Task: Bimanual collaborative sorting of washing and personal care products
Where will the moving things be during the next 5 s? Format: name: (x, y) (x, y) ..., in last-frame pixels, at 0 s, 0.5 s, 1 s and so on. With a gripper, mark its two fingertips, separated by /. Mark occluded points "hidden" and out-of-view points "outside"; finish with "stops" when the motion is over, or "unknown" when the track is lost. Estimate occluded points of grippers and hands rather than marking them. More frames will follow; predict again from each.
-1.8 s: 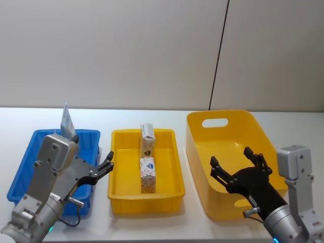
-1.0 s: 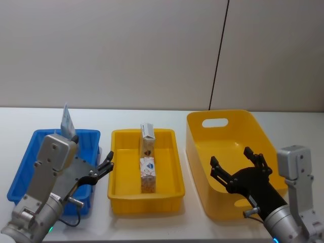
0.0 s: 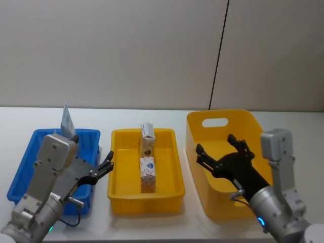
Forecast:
pink and white patterned carton: (148, 175) (148, 175) (148, 175) (148, 175) (148, 175) (148, 175) (148, 175) (147, 175) (146, 175) (148, 171) (151, 165)
robot's right gripper: (196, 146)/(227, 135) (172, 140)/(202, 130) (160, 141)/(190, 132) (157, 145)/(188, 137) (151, 150)/(181, 144) (142, 154)/(172, 149) (135, 160)/(164, 154) (129, 163)/(158, 157) (130, 165)/(152, 161) (139, 170)/(149, 169) (144, 164)/(153, 163)

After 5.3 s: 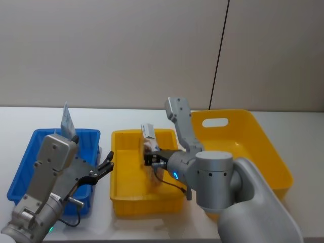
pink and white patterned carton: (153, 161) (164, 130) (203, 103) (237, 109) (226, 171) (247, 183) stops
robot's left gripper: (78, 138)/(111, 154) (78, 138)/(111, 154) (78, 138)/(111, 154) (78, 138)/(111, 154) (78, 138)/(111, 154) (78, 138)/(111, 154) (78, 138)/(111, 154) (78, 138)/(111, 154) (68, 138)/(102, 152) (47, 140)/(82, 150) (39, 146)/(74, 152)
robot's right gripper: (148, 149)/(156, 147) (159, 116)/(167, 115) (198, 90)/(207, 89) (232, 97)/(242, 96) (232, 102)/(252, 101) (228, 99)/(261, 96) (218, 96)/(252, 86) (206, 107)/(238, 92) (201, 113)/(233, 96) (200, 115)/(232, 97) (200, 116)/(232, 97)

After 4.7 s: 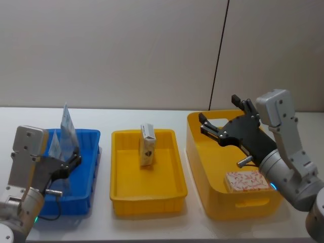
light blue and white tube: (59, 165) (59, 165) (61, 165) (64, 163) (62, 157) (64, 137) (80, 111) (107, 93) (125, 88) (129, 87) (131, 86)
robot's left gripper: (41, 142)/(76, 150) (42, 149)/(76, 154) (53, 151)/(80, 155) (61, 153)/(73, 155) (59, 147)/(67, 148) (58, 122)/(67, 124) (75, 97)/(84, 99) (105, 81)/(114, 84) (124, 76)/(132, 79) (129, 75)/(137, 78) (131, 74)/(139, 78)
robot's right gripper: (200, 115)/(232, 97) (200, 116)/(232, 97) (200, 116)/(232, 97) (200, 116)/(232, 97) (200, 116)/(232, 97) (200, 116)/(232, 97) (200, 116)/(232, 97) (200, 116)/(232, 97) (198, 116)/(230, 97) (187, 117)/(217, 96) (172, 117)/(198, 94)

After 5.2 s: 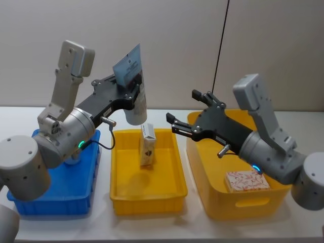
light blue and white tube: (132, 86) (132, 86) (132, 86) (132, 86) (132, 85) (131, 85) (137, 82) (146, 78) (170, 71) (205, 69) (217, 94)
robot's left gripper: (131, 74)/(139, 78) (131, 74)/(139, 78) (131, 74)/(139, 77) (131, 74)/(139, 77) (131, 74)/(139, 77) (131, 74)/(139, 77) (126, 71)/(146, 80) (120, 69)/(151, 83) stops
robot's right gripper: (167, 116)/(192, 93) (154, 114)/(176, 91) (142, 112)/(162, 89) (131, 112)/(151, 89) (125, 109)/(143, 88) (124, 103)/(134, 92) (125, 99)/(130, 93) (138, 91)/(142, 87) (165, 82)/(169, 79) (200, 79)/(205, 76) (233, 86)/(250, 80)

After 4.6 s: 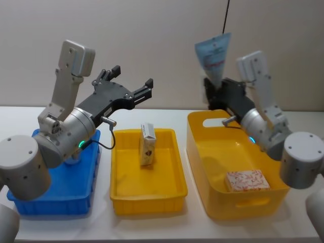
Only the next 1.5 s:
light blue and white tube: (213, 69) (219, 101) (224, 133) (230, 165)
robot's right gripper: (208, 80)/(213, 77) (237, 89)/(258, 82) (253, 97)/(287, 88) (259, 99)/(294, 91)

